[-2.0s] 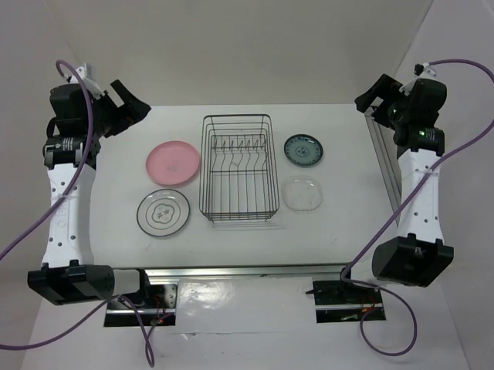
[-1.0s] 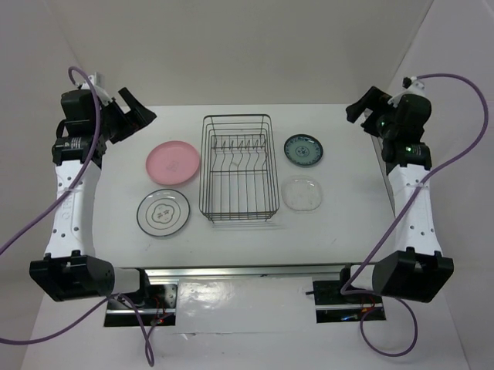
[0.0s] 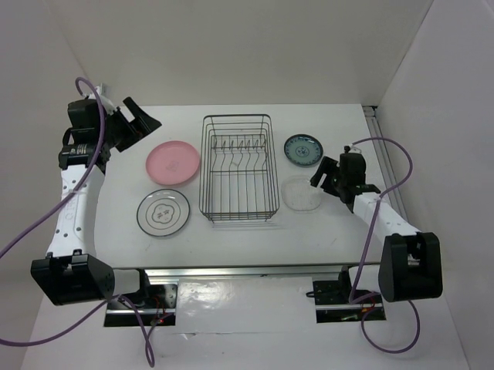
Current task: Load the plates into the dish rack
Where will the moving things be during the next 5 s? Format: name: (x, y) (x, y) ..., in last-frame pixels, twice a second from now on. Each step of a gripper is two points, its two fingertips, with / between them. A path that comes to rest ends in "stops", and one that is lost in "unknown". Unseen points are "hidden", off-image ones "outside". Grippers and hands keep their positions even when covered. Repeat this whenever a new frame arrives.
clear glass plate: (301, 193) (301, 193) (301, 193) (302, 191) (315, 183) (310, 140) (293, 129) (278, 123) (275, 126) (272, 130) (266, 136)
robot's left gripper: (140, 135)/(160, 123) (141, 134)/(160, 122) (142, 135)/(161, 122) (142, 135)/(161, 122) (141, 136)/(160, 123) (144, 149)/(163, 136) (143, 149)/(162, 136) (143, 147)/(162, 134) stops
robot's right gripper: (312, 180)/(330, 187) (314, 191)/(332, 200) (315, 197)/(325, 202) (319, 196)/(319, 196) (335, 188)/(335, 188) (337, 140)/(337, 140) (307, 129)/(307, 129) (288, 122)/(288, 122) (288, 128)/(288, 128) (283, 130)/(283, 130) (277, 135)/(277, 135)

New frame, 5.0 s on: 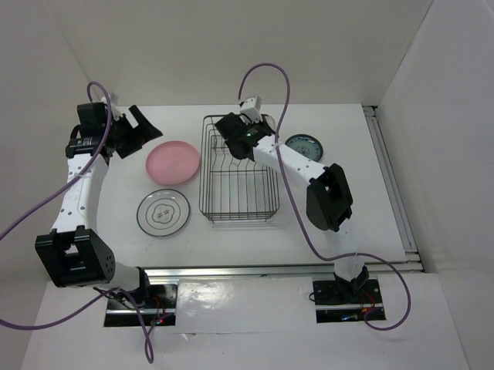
clear glass plate: (266, 136) (261, 147) stops
small blue patterned plate: (303, 150) (303, 150) (303, 150) (303, 150) (303, 150) (303, 150) (303, 150) (302, 150) (301, 146) (318, 135) (301, 89)
robot's right gripper: (277, 135)/(277, 135) (274, 139)/(274, 139) (264, 140)/(271, 138) (262, 127)/(276, 124) (327, 145)/(345, 153) (312, 160)/(327, 169) (316, 151)/(326, 157) (317, 150)/(321, 152) (317, 151)/(317, 151) (337, 137)/(337, 137) (323, 89)/(323, 89)

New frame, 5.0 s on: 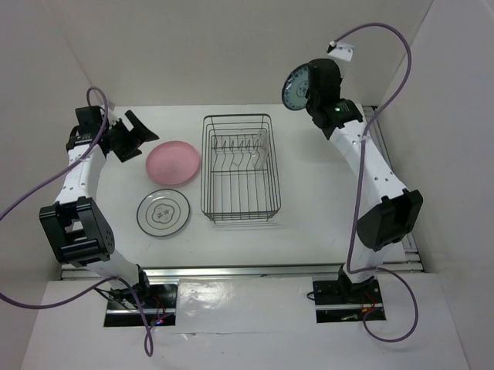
small blue patterned plate: (300, 86) (266, 105) (262, 117) (258, 126) (257, 132) (255, 139) (253, 148) stops
robot's left gripper: (141, 151)/(157, 137) (141, 151)/(157, 137) (141, 151)/(157, 137) (141, 152)/(157, 138) (141, 152)/(157, 138) (142, 152)/(157, 138) (142, 152)/(158, 138) (142, 154)/(158, 139) (132, 161)/(148, 145) (136, 183)/(153, 167) (126, 206)/(144, 188)
robot's right gripper: (321, 86)/(321, 86) (272, 101)/(272, 101) (273, 111)/(273, 111) (268, 120)/(268, 120) (267, 126)/(267, 126) (265, 130)/(265, 130) (262, 134)/(264, 134) (253, 125)/(265, 120) (250, 126)/(271, 121) (240, 151)/(260, 144) (239, 162)/(260, 154)

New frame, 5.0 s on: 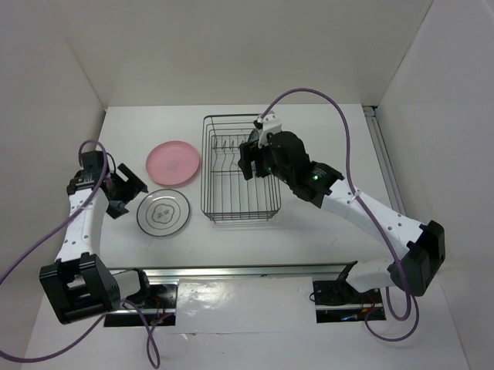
white plate with dark rim: (163, 212) (163, 212) (163, 212) (163, 212) (163, 212) (163, 212) (163, 210) (160, 210) (153, 206) (146, 188) (149, 161)
robot's left gripper: (128, 210)/(146, 191) (156, 242)/(169, 223) (153, 245)/(163, 227) (150, 246)/(158, 228) (147, 246)/(153, 230) (146, 239)/(150, 225) (147, 230)/(149, 224) (143, 233)/(145, 228) (133, 222)/(134, 220) (124, 196)/(125, 195) (122, 166)/(124, 165)
robot's right gripper: (239, 163)/(259, 154) (234, 169)/(254, 159) (233, 169)/(252, 159) (232, 170)/(250, 159) (231, 171)/(249, 160) (231, 172)/(248, 160) (232, 172)/(249, 160) (231, 171)/(248, 160) (230, 172)/(247, 160) (229, 170)/(246, 158) (214, 167)/(229, 153)

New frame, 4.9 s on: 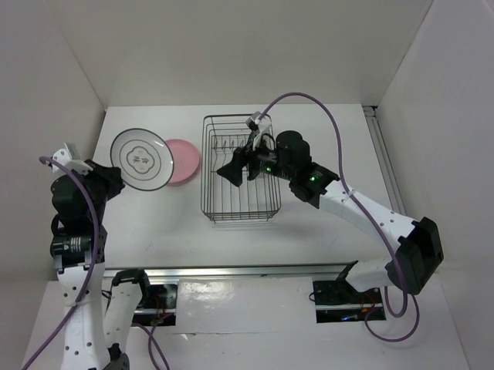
white plate with dark rim: (142, 160) (178, 166) (192, 170) (195, 168) (195, 167) (206, 139) (248, 114) (247, 133) (243, 135) (241, 139) (241, 139)
robot's left gripper: (117, 167)/(118, 166) (148, 166)/(149, 166) (162, 168)/(164, 168) (164, 166)/(165, 166) (164, 166)/(165, 166) (140, 168)/(161, 160) (125, 181)/(146, 164) (128, 193)/(149, 177) stops
robot's right gripper: (218, 169)/(233, 156) (221, 152)/(230, 138) (222, 159)/(225, 146) (218, 161)/(218, 155) (216, 157)/(216, 156) (225, 136)/(225, 136) (261, 114)/(261, 114) (261, 130)/(261, 130) (254, 130)/(254, 130) stops

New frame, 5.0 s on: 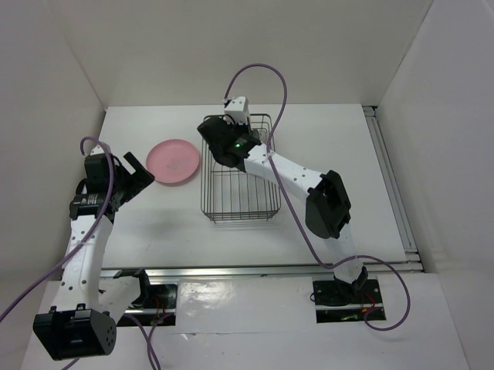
white plate with dark rim: (241, 139) (242, 138) (245, 135) (247, 135) (246, 136) (245, 141) (246, 146) stops
robot's left gripper: (131, 192)/(152, 176) (132, 191)/(153, 175) (132, 191)/(153, 175) (132, 191)/(153, 175) (132, 191)/(153, 175) (132, 191)/(153, 175) (132, 191)/(153, 176) (132, 191)/(153, 176) (134, 191)/(155, 175) (158, 205)/(170, 185) (156, 193)/(164, 173)
robot's right gripper: (251, 132)/(251, 132) (252, 132)/(252, 132) (256, 129)/(256, 129) (258, 129)/(258, 129) (256, 130)/(256, 130) (253, 137)/(253, 137) (250, 142)/(252, 142) (243, 142)/(259, 142) (230, 124)/(252, 121) (246, 137)/(276, 134) (244, 164)/(271, 158)

